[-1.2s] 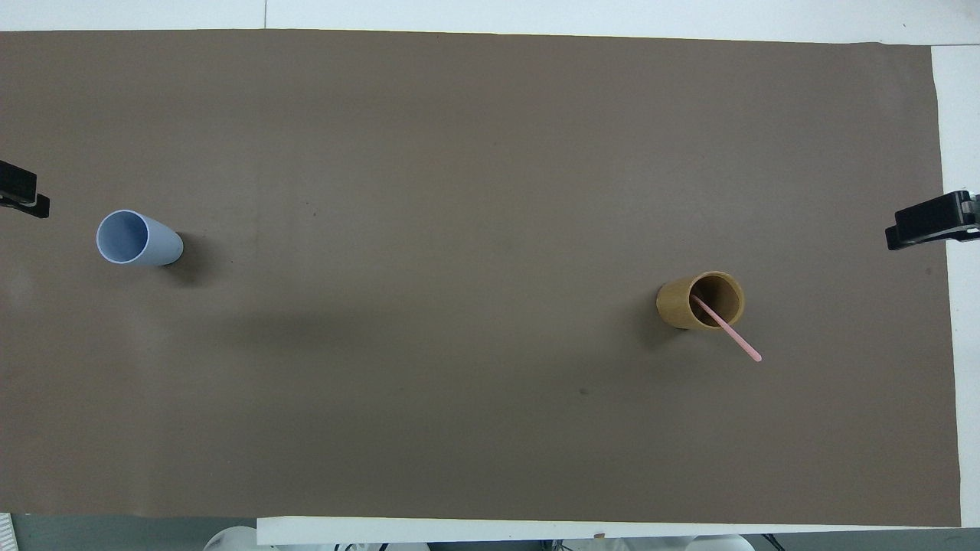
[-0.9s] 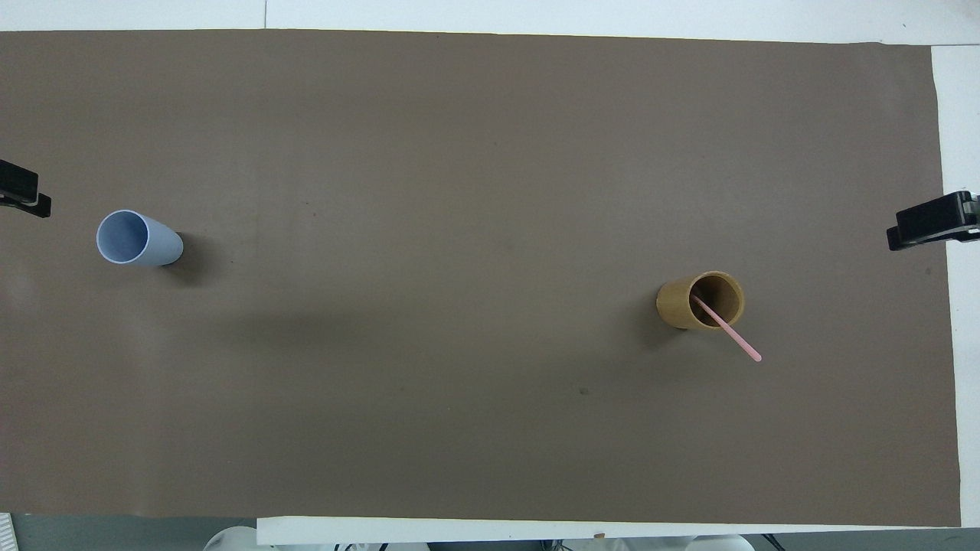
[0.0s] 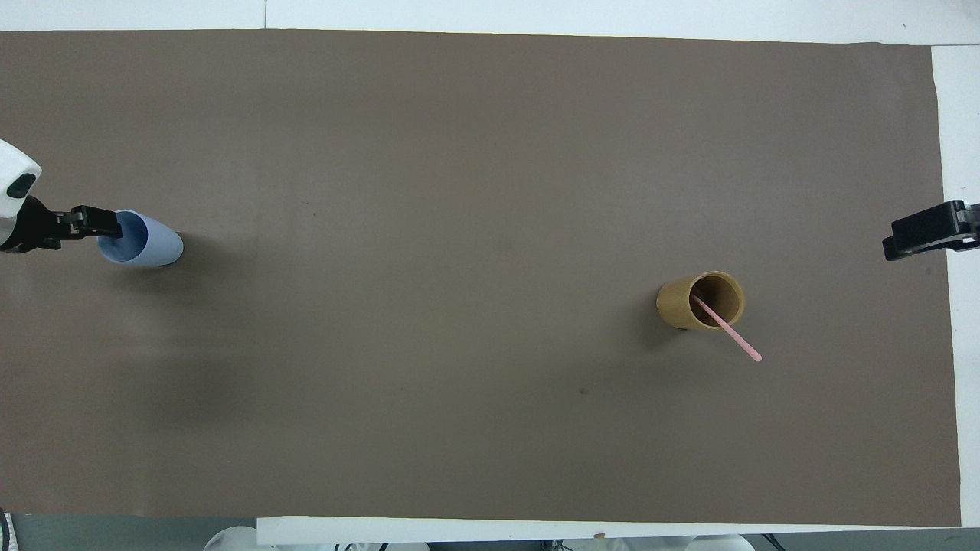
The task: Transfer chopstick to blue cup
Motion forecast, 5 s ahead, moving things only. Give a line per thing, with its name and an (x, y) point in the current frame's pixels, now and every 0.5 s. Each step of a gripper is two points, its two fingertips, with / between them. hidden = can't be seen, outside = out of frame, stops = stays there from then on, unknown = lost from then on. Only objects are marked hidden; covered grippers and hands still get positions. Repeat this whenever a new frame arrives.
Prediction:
blue cup: (138, 239) (183, 228) (246, 214) (403, 275) (404, 282) (404, 282) (404, 282) (404, 282) (404, 282) hidden hidden
pink chopstick: (724, 328) (724, 328) (724, 328) (724, 328) (724, 328) (724, 328) (733, 324) (746, 310) (533, 316) hidden hidden
robot's left gripper: (111, 230)/(53, 242) (108, 240)/(81, 246) (217, 220)/(214, 221) (385, 283)/(383, 284) (392, 275)/(366, 285) (251, 223)/(181, 249) (55, 212)/outside (66, 212)/outside stops
robot's right gripper: outside/(892, 250) (878, 284)/(798, 298) (796, 317)/(731, 331) (764, 338)/(722, 351) (755, 338)/(727, 347) (752, 342)/(730, 347) (751, 349)/(745, 350) (815, 332)/(807, 333) (558, 347)/(549, 346) (397, 348)/(389, 346) (390, 351)/(383, 349)

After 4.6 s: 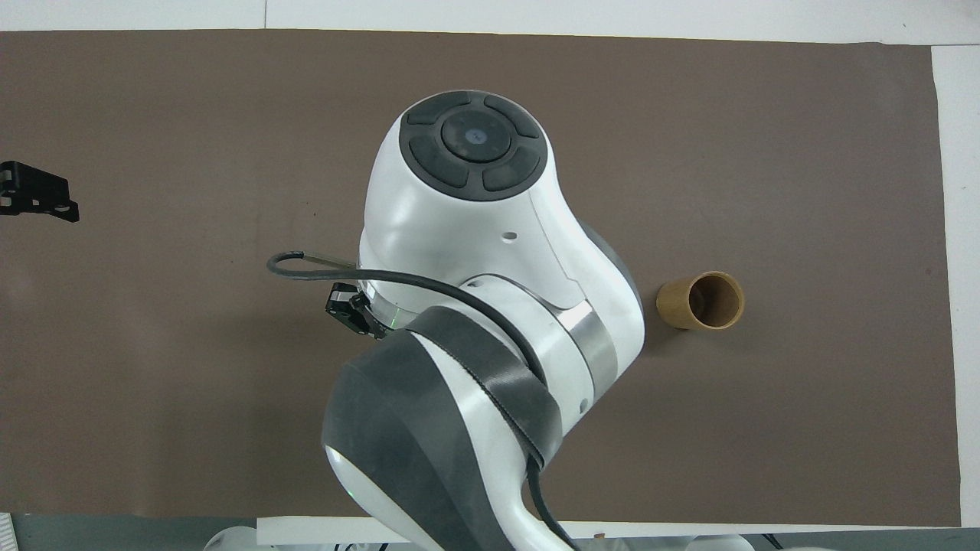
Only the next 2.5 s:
robot's right gripper: (394, 342)/(386, 340) (393, 351)/(386, 350) (422, 335)/(381, 321) (604, 227)/(526, 203) (956, 216)/(861, 211) outside/(890, 263)

